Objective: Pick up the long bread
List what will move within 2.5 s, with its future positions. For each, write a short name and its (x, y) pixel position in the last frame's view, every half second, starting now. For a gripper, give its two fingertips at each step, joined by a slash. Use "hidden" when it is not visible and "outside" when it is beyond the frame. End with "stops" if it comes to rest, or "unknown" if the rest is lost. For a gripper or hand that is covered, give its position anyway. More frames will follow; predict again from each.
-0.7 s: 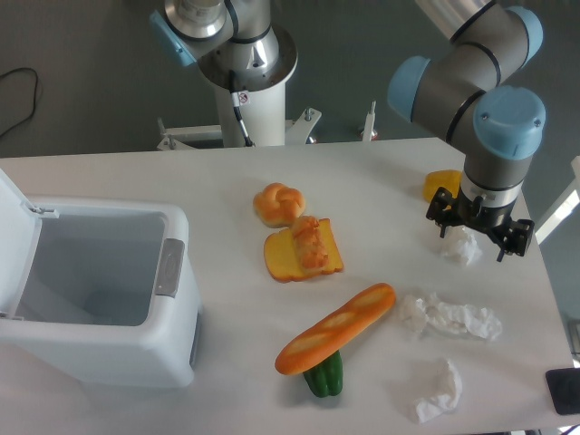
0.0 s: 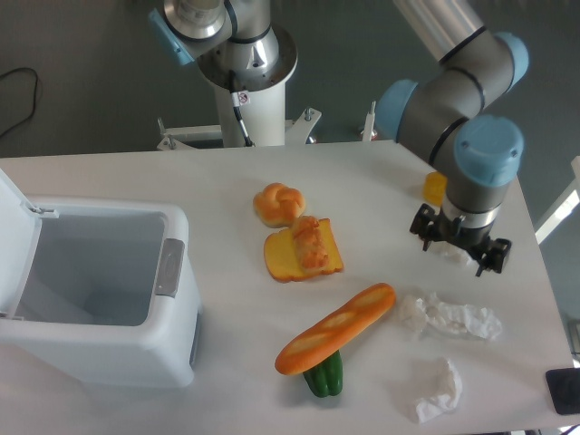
long baguette bread: (335, 329) (335, 329) (335, 329) (334, 332) (335, 338) (362, 324)
green bell pepper: (323, 371) (323, 371) (323, 371) (324, 373) (327, 383) (327, 383)
black robot gripper: (424, 250)/(478, 275) (381, 275)/(429, 304) (342, 287)/(383, 320) (346, 298)/(379, 324) (367, 297)/(383, 305) (394, 278)/(410, 285)

